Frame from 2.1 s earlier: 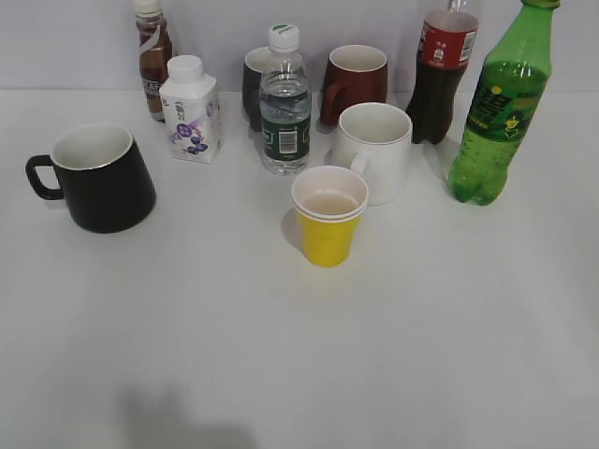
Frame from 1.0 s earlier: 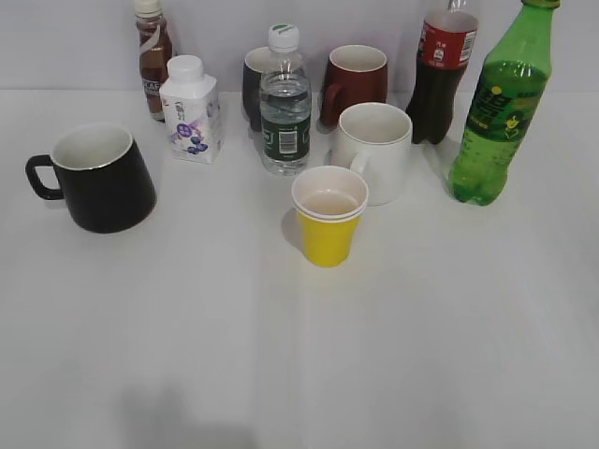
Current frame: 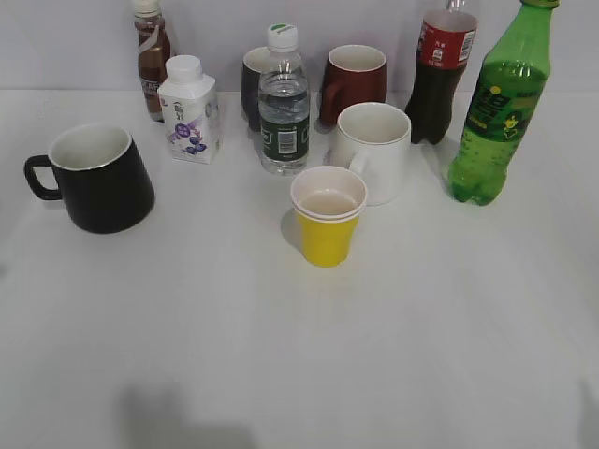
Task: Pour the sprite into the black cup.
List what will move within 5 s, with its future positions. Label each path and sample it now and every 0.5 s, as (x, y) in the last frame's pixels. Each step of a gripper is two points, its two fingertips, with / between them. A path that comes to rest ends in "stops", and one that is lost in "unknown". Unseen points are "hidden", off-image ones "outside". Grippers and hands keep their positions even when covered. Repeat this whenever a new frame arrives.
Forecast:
black mug: (98, 178) (98, 178) (98, 178) (96, 177) (94, 170) (86, 142) (143, 161) (191, 143) (236, 114) (241, 127) (246, 136)
green Sprite bottle: (504, 103) (504, 103) (504, 103) (504, 103) (504, 103) (504, 103) (496, 69) (459, 37) (412, 5) (421, 9) (423, 7)
robot's left gripper: outside outside/(7, 165) (17, 181)/(48, 182) (50, 159)/(53, 159) (48, 148)/(52, 148) (40, 112)/(43, 112) (90, 115)/(93, 117) (173, 68)/(177, 71) (195, 56)/(199, 58) (201, 67)/(204, 69) (214, 84)/(218, 87)
robot's right gripper: outside outside outside outside (559, 116)/outside (482, 132)/(541, 128) (462, 103)/(498, 96) (411, 52)/(439, 5) (397, 25)/outside (421, 10)/outside outside

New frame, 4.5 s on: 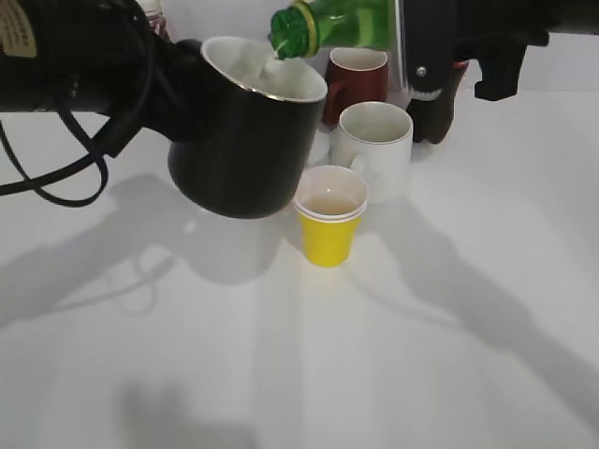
black mug: (241, 127) (246, 136) (252, 146) (253, 147) (227, 141) (179, 173) (152, 210) (154, 211) stops
green Sprite bottle: (421, 9) (423, 7) (425, 5) (418, 34) (436, 65) (487, 79) (522, 83) (520, 86) (518, 94) (516, 105) (511, 115)
robot's left gripper: (201, 67)/(205, 70) (214, 84)/(218, 87) (214, 85)/(217, 87) (214, 84)/(217, 87) (214, 70)/(218, 73) (84, 128)/(88, 128) (112, 184)/(116, 185) (101, 192)/(121, 195) (94, 194)/(116, 198) (89, 206)/(115, 211) (71, 215)/(98, 220)
robot's right gripper: (421, 10)/outside outside outside (427, 43)/outside (373, 108)/(404, 70) (489, 89)/(531, 81) (471, 94)/(512, 85) (469, 96)/(510, 87) (472, 108)/(512, 101) (471, 114)/(510, 107) (464, 129)/(503, 123)

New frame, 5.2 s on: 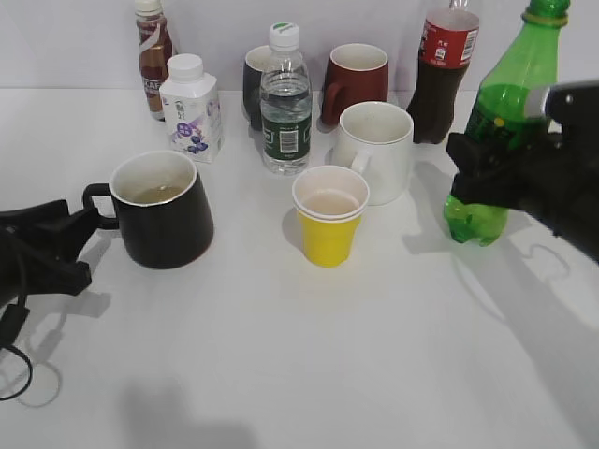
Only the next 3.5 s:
green Sprite bottle: (506, 123) (504, 136) (502, 142) (499, 142) stops
robot's left gripper: (68, 211)/(95, 217) (55, 178)/(84, 184) outside/(13, 111) outside stops
robot's right gripper: (460, 141)/(498, 134) (452, 161)/(503, 150) (487, 3)/outside outside stops

